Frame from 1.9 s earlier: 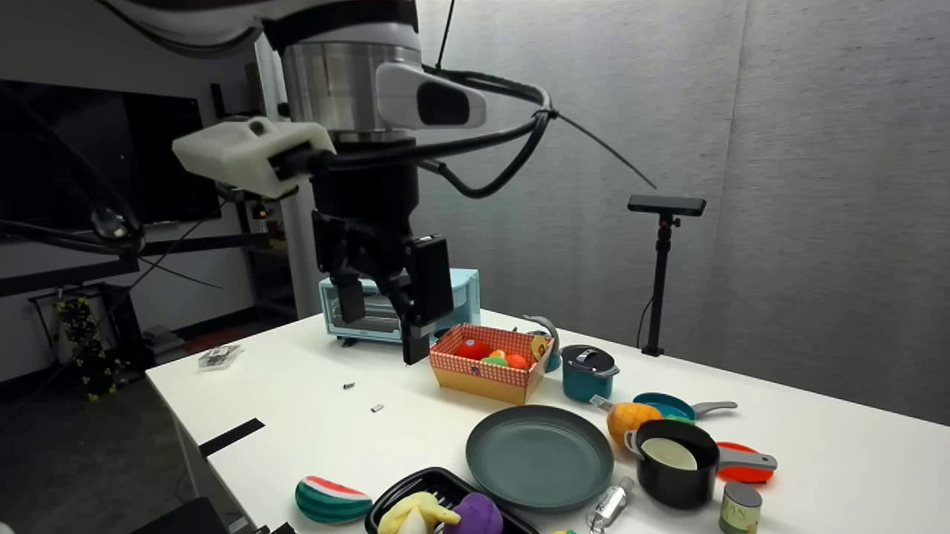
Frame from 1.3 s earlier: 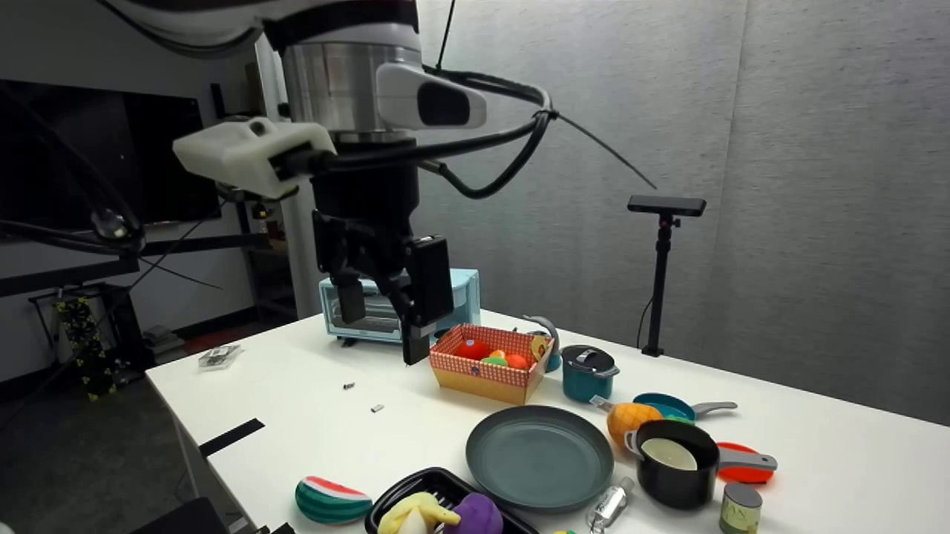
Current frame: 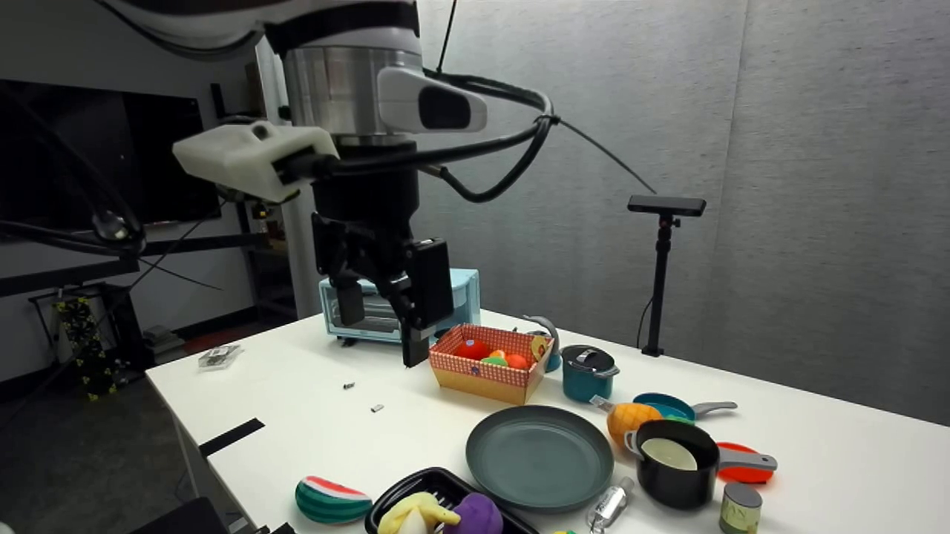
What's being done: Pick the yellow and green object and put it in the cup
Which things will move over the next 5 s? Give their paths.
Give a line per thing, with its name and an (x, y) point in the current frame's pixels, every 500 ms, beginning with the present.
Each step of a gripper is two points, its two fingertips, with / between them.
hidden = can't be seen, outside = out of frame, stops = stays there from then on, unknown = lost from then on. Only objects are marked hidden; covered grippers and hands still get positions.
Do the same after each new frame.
gripper: (414, 360)/(356, 324) (410, 391)/(336, 359) (423, 432)/(342, 404) (466, 467)/(384, 448) (504, 508)/(425, 492) (540, 522)/(466, 504) (575, 521)/(505, 500) outside/(529, 511) outside/(498, 525) (603, 522)/(532, 516) (612, 513)/(546, 517)

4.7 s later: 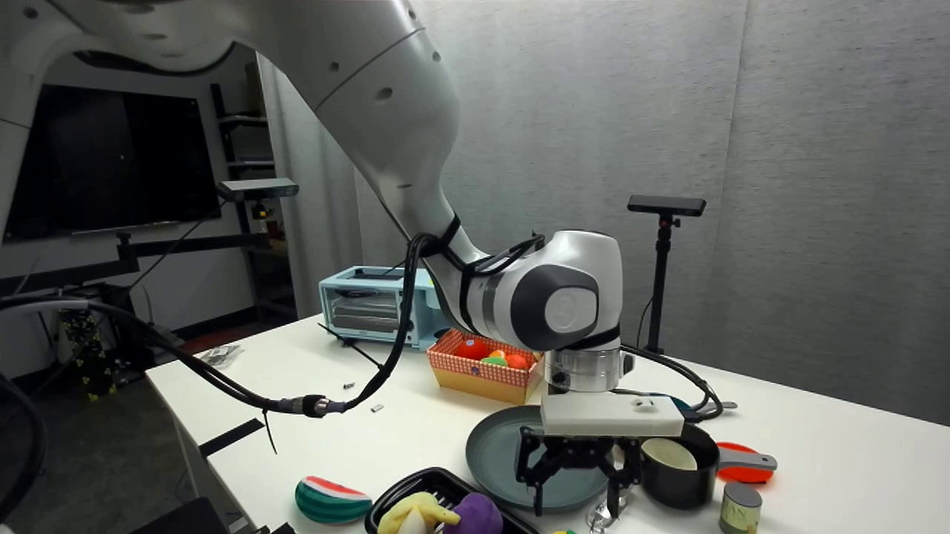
yellow and green toy corn: (563, 533) (563, 533) (563, 533) (563, 533) (563, 533) (565, 533) (574, 533) (584, 532) (594, 531) (602, 531) (614, 530)
gripper: (610, 514)/(541, 512) (613, 518)/(548, 523) outside outside outside outside outside outside outside outside outside

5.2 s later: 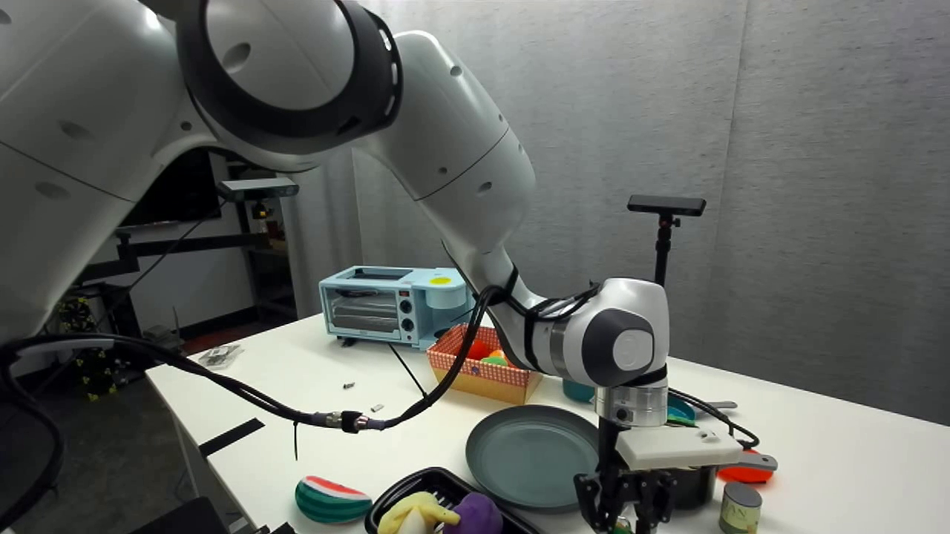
yellow and green toy corn: (620, 530) (621, 529) (623, 528) (630, 522) (636, 517) (640, 511) (642, 501) (641, 480) (641, 484) (635, 451) (639, 429)
gripper: outside outside outside outside outside/(622, 527) (659, 530)/(627, 517) (661, 517)/(630, 504) (660, 492)/(628, 480) (661, 508)/(625, 495) (653, 462)/(621, 454) (650, 435)/(621, 427)

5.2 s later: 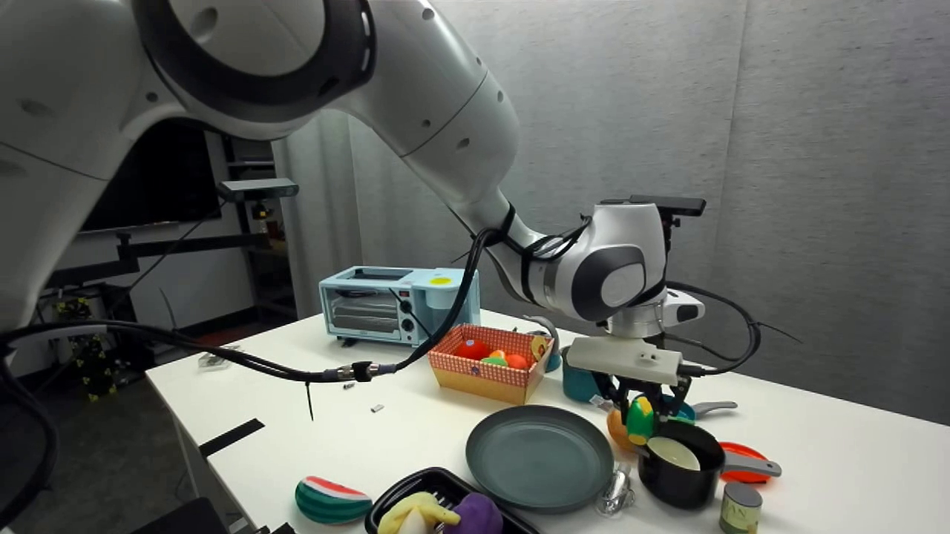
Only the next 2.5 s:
yellow and green toy corn: (640, 420) (662, 417) (680, 457) stops
gripper: (657, 432)/(628, 424) (681, 429)/(652, 420) (696, 436)/(650, 421) (694, 447)/(635, 425) (689, 494)/(619, 460) outside/(580, 528)

